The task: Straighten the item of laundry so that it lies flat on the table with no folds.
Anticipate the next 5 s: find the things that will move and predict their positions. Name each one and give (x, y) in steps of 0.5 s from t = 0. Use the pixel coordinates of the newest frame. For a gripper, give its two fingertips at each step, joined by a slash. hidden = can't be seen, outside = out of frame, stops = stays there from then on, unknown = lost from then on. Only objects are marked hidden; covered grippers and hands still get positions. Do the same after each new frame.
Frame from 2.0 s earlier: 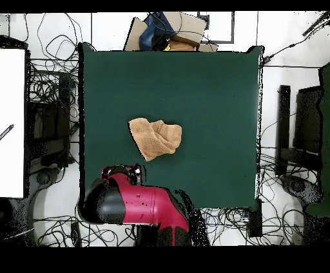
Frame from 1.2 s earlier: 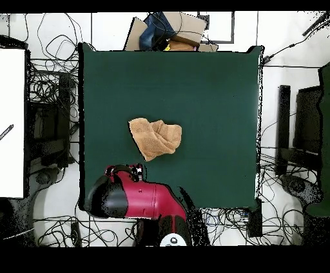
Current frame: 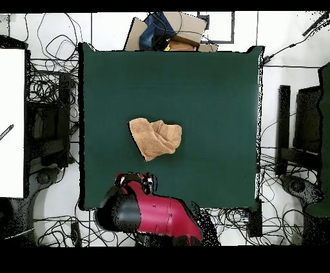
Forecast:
gripper: (136, 172)/(147, 172) (128, 174)/(139, 173) (139, 170)/(151, 171) (150, 170)/(161, 171) (150, 170)/(161, 170) (148, 175)/(158, 175) (143, 193)/(154, 192) (142, 204)/(152, 203) (143, 206)/(153, 205) (143, 204)/(154, 203) (144, 189)/(155, 189)

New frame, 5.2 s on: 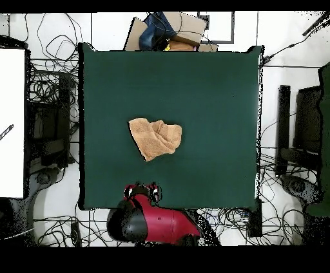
gripper: (142, 182)/(153, 181) (141, 168)/(152, 168) (148, 156)/(159, 156) (154, 151)/(164, 151) (154, 148)/(165, 148) (149, 144)/(159, 144) (146, 145)/(156, 145) (151, 145)/(162, 145) (153, 144)/(164, 144) (150, 142)/(160, 143) (145, 142)/(155, 143)

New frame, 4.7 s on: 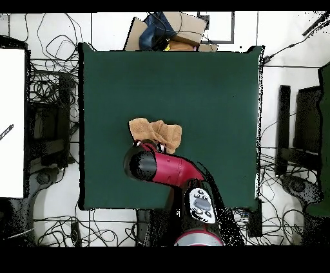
gripper: (149, 142)/(159, 143) (144, 142)/(154, 143) (146, 142)/(156, 143) (153, 144)/(163, 145) (154, 143)/(164, 145) (154, 142)/(164, 144) (152, 141)/(163, 143) (154, 132)/(164, 134) (157, 122)/(167, 124) stops

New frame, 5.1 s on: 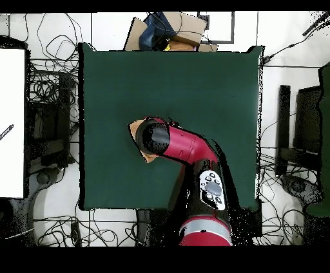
gripper: (158, 121)/(169, 123) (156, 121)/(167, 123) (155, 119)/(165, 121) (153, 119)/(163, 121) (152, 120)/(162, 121) (151, 120)/(162, 121) (151, 120)/(162, 122) (151, 122)/(162, 124) (153, 121)/(164, 122) (153, 123)/(163, 125) (147, 127)/(157, 129)

